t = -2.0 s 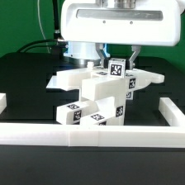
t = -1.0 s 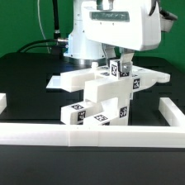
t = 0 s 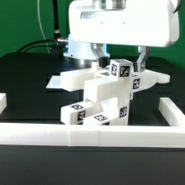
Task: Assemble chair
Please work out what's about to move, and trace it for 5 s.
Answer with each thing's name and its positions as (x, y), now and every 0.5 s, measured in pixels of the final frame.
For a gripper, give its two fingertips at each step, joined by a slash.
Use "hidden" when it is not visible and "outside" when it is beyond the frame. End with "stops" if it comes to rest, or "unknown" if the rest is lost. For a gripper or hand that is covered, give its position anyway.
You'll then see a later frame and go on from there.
gripper: (105, 67)/(136, 70) (106, 70)/(141, 71) (104, 72)/(139, 70) (102, 73)/(134, 70) (112, 72)/(125, 71) (111, 71)/(126, 71) (112, 71)/(126, 72) (116, 71)/(127, 73) (110, 69)/(134, 74) (105, 71)/(140, 73) (104, 73)/(139, 72)

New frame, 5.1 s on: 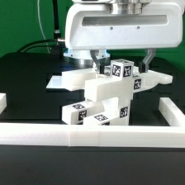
white chair assembly: (113, 94) (113, 94) (112, 94) (112, 94) (112, 94) (113, 94) (115, 94) (117, 94) stops
gripper: (104, 73)/(139, 71) (104, 74)/(135, 71) (110, 73)/(127, 71) (112, 72)/(125, 72) (112, 72)/(126, 73) (112, 71)/(125, 74) (116, 72)/(126, 74) (111, 70)/(136, 75) (105, 71)/(140, 73) (105, 73)/(140, 72) (105, 74)/(136, 71)

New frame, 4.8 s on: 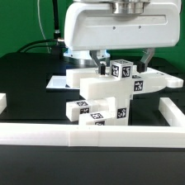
white chair assembly: (117, 94) (119, 94) (123, 94) (127, 94) stops
gripper: (104, 74)/(137, 71) (112, 73)/(129, 72) (113, 72)/(128, 72) (114, 72)/(128, 73) (104, 66)/(136, 68) (104, 58)/(138, 60) (111, 56)/(142, 57) (115, 54)/(146, 55) (127, 58)/(155, 58) (125, 61)/(153, 61) (125, 64)/(153, 64)

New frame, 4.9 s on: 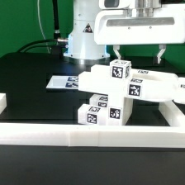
gripper: (125, 64)/(153, 63) (131, 72)/(158, 71) (124, 76)/(150, 76) (121, 81)/(147, 81) (117, 86)/(142, 86) (117, 87)/(142, 87) (114, 92)/(139, 93) (117, 93)/(135, 93) (120, 93)/(131, 93) (121, 69)/(132, 69) (123, 57)/(135, 57)

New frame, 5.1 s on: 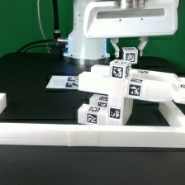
white tagged cube nut: (129, 55) (131, 50) (132, 44) (131, 50) (130, 54) (129, 56) (128, 57) (126, 60) (125, 60) stops
gripper: (122, 57)/(135, 57) (123, 40)/(137, 39) (124, 42)/(138, 41) (123, 55)/(136, 54) (122, 56)/(135, 56) (121, 57)/(134, 56) (119, 58)/(132, 58) (116, 62)/(129, 62) (114, 62)/(131, 62) (107, 62)/(137, 61) (106, 60)/(137, 59)

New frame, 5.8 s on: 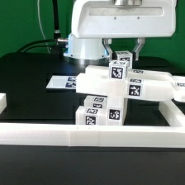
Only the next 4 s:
white tagged cube nut: (119, 71) (118, 71) (117, 71) (115, 70) (112, 69) (109, 68) stops
white tagged cube nut: (123, 60) (123, 60) (124, 60) (126, 60) (130, 61) (133, 61) (134, 62) stops
gripper: (113, 61)/(131, 60) (115, 61)/(129, 60) (116, 60)/(130, 61) (120, 60)/(132, 61) (125, 60)/(133, 62) (130, 60)/(134, 62) (129, 58)/(144, 62) (125, 60)/(151, 61) (117, 60)/(150, 60)

